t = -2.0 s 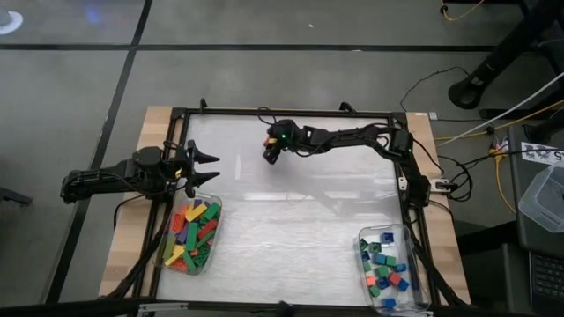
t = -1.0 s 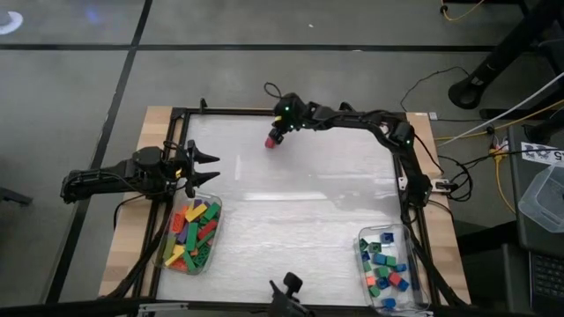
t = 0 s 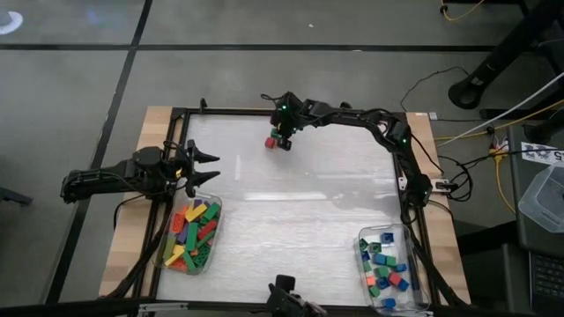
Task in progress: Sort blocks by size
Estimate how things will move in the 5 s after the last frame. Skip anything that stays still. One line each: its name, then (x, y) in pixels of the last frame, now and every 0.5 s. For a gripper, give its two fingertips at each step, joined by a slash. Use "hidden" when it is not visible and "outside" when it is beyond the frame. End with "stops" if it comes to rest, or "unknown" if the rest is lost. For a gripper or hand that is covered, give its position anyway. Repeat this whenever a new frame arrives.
robot's left gripper: (220, 160)/(220, 172) (220, 150)/(221, 163) (241, 132)/(246, 140) (258, 128)/(265, 134) (269, 131)/(277, 135) (269, 130)/(277, 132) (273, 129)/(281, 131) (272, 131)/(280, 133) (279, 136)/(285, 138) stops
robot's right gripper: (275, 132)/(275, 132) (277, 132)/(277, 132) (277, 132)/(277, 132) (278, 131)/(280, 126) (279, 132)/(281, 125) (280, 134)/(283, 126) (281, 135)/(283, 127) (282, 136)/(284, 128) (284, 138)/(286, 130) (287, 140)/(289, 132) (287, 140)/(290, 133)

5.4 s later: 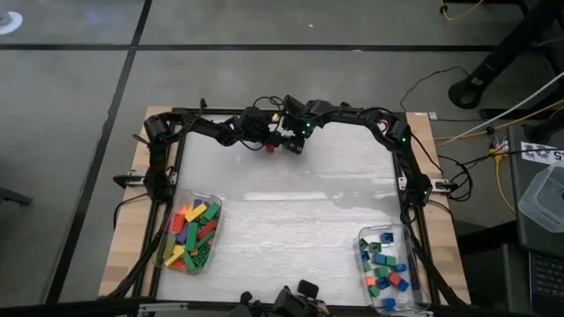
robot's left gripper: (283, 139)/(288, 141) (282, 138)/(288, 140) (283, 139)/(288, 141) (283, 139)/(288, 141) (283, 139)/(289, 141) (283, 139)/(289, 142) (279, 139)/(284, 142) (269, 143)/(273, 150) (267, 147)/(270, 154) stops
robot's right gripper: (294, 143)/(297, 137) (293, 143)/(297, 137) (290, 143)/(296, 134) (286, 146)/(292, 137) (285, 144)/(289, 134) (285, 145)/(287, 138) (296, 144)/(298, 138) (306, 156)/(309, 151) (328, 185)/(331, 177) (384, 239)/(389, 231) (384, 251)/(393, 238)

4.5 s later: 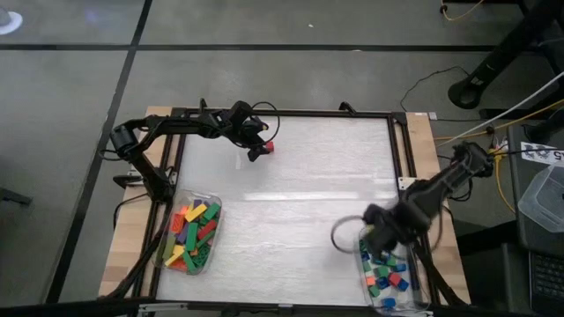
red cube block: (269, 146) (269, 146) (269, 146) (271, 146) (272, 146) (279, 155) hidden hidden (293, 160) hidden hidden
robot's left gripper: (266, 146)/(269, 153) (266, 146)/(269, 154) (264, 144)/(266, 154) (258, 134)/(265, 142) (263, 136)/(270, 143) (272, 147)/(279, 154) (281, 156)/(286, 164) (267, 153)/(272, 163) (254, 153)/(258, 164) (229, 168)/(230, 179) (224, 174)/(224, 186)
robot's right gripper: (384, 239)/(389, 231) (384, 251)/(393, 238) (373, 242)/(380, 227) (344, 216)/(349, 201) (321, 184)/(325, 169) (304, 175)/(309, 162) (293, 176)/(297, 163) (292, 166)/(294, 153) (290, 163)/(292, 150) (291, 165)/(293, 153) (291, 164)/(292, 158)

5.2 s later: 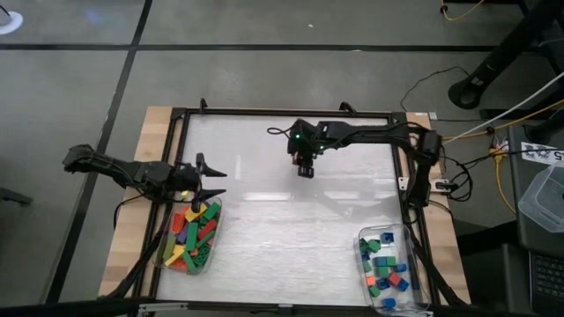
red cube block: hidden hidden (354, 201) (367, 224) (379, 247) (389, 265) stops
robot's left gripper: (227, 176)/(226, 190) (220, 170)/(220, 184) (220, 163)/(222, 176) stops
robot's right gripper: (295, 164)/(296, 157) (321, 176)/(322, 169) (354, 205)/(353, 197) (381, 246)/(380, 237) (400, 269)/(397, 257) (387, 264)/(382, 251) (353, 221)/(348, 208) (369, 192)/(366, 179) (366, 191)/(363, 178) (353, 186)/(354, 174) (353, 187)/(354, 175)

